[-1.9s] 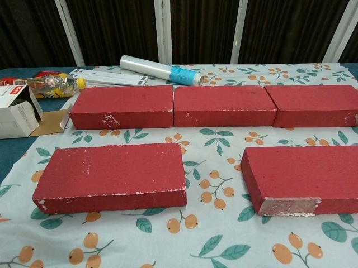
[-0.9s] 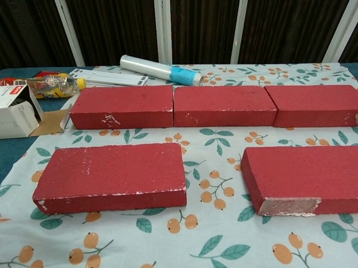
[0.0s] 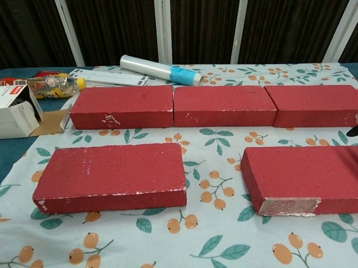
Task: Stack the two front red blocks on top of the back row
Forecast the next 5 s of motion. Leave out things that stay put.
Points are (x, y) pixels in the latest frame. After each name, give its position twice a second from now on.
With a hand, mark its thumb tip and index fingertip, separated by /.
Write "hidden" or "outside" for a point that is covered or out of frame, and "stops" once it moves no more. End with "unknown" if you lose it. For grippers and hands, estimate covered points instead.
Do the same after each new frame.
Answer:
red block with grey patch: (323, 180) (323, 180) (323, 180) (322, 180) (318, 168) (313, 125) (302, 78) (282, 74) (268, 82) (268, 85) (269, 86)
right robot hand: (357, 200)/(347, 135) (357, 204)/(318, 139) (349, 206)/(300, 141) (335, 205)/(290, 145) (328, 193)/(285, 135) (322, 145)/(283, 94) (304, 92)/(275, 52) (280, 85)/(258, 52) (268, 92)/(247, 61) (268, 94)/(246, 63) (269, 96)/(247, 66)

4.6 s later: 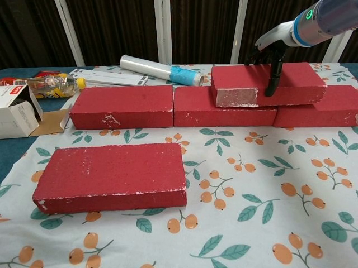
right robot hand: (268, 95)/(246, 64) (269, 96)/(247, 66) (272, 95)/(249, 65) (272, 93)/(251, 59) (287, 73)/(260, 34) outside outside outside outside outside outside
left robot hand: outside outside outside outside outside outside outside outside (13, 94)/(81, 43) (49, 144)/(113, 94) (55, 172)/(116, 120)

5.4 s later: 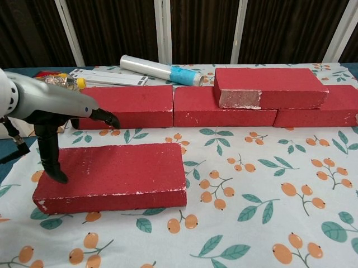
red block with chipped edges: (113, 178) (113, 178) (113, 178) (113, 178) (113, 178) (110, 177) (109, 152) (118, 99) (131, 65) (145, 70) (149, 80)
left robot hand: (65, 181)/(118, 127) (84, 189)/(129, 135) (96, 194)/(138, 139) (100, 198)/(142, 142) (98, 200)/(139, 143) (95, 198)/(136, 141) (96, 172)/(133, 120) (102, 113)/(137, 68) (117, 74)/(147, 38) (133, 75)/(161, 47) (139, 84)/(165, 59)

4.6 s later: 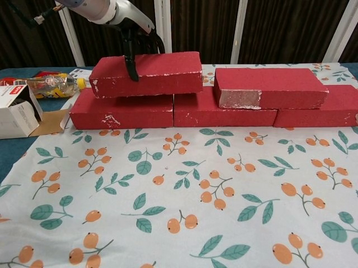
red block with chipped edges: (147, 75) (150, 82) (158, 84) (160, 84) (167, 85) (167, 88) stops
left robot hand: (136, 80)/(163, 53) (140, 85)/(165, 60) (148, 88)/(173, 63) (151, 89)/(175, 63) (158, 90)/(181, 64) (158, 92)/(181, 67) (158, 94)/(182, 69) (158, 93)/(182, 67) (160, 95)/(183, 68) (160, 96)/(183, 68) (156, 93)/(179, 67)

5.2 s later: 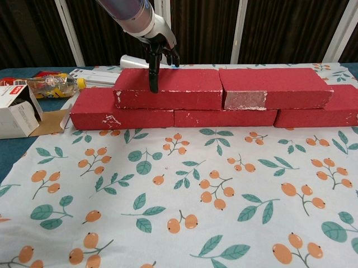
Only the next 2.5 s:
left robot hand: (154, 92)/(177, 66) (154, 74)/(176, 46) (116, 47)/(142, 13) (77, 35)/(101, 0) outside outside

